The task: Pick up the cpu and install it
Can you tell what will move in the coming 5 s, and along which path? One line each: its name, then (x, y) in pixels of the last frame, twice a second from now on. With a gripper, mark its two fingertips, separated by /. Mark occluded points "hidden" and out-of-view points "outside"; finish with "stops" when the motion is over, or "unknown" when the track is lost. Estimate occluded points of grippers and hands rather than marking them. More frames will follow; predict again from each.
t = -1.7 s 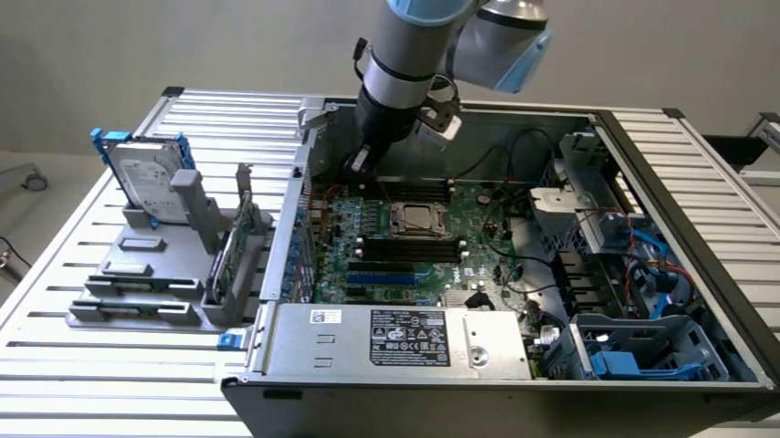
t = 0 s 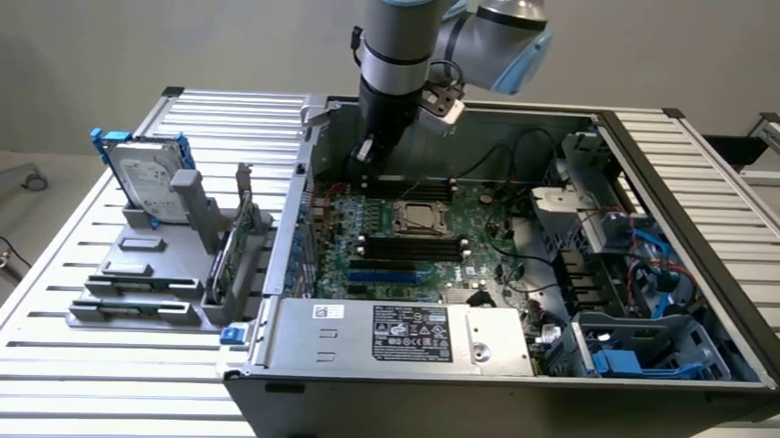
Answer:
gripper: (378, 171)/(378, 171) (379, 169)/(379, 168) (376, 170)/(376, 169) (373, 173)/(373, 173) (375, 176)/(375, 176) (375, 180)/(376, 179) (376, 183)/(376, 183) stops

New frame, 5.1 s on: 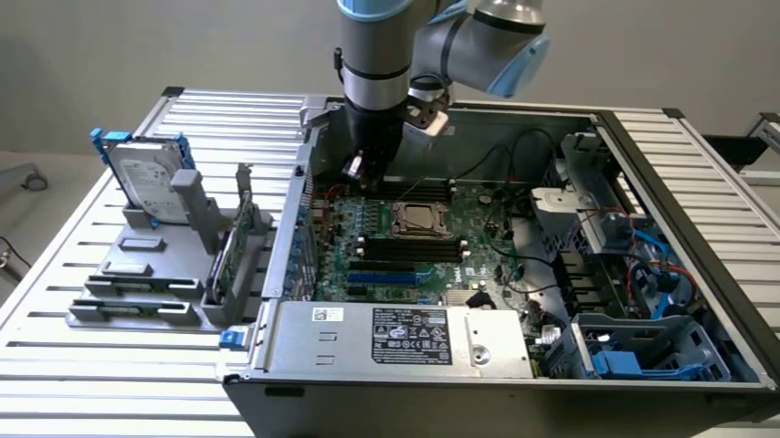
gripper: (375, 188)/(375, 188) (375, 190)/(375, 189) (375, 191)/(376, 190) (377, 192)/(377, 191) (380, 193)/(381, 192) (385, 194)/(385, 193) (387, 194)/(388, 194) (390, 194)/(390, 194) stops

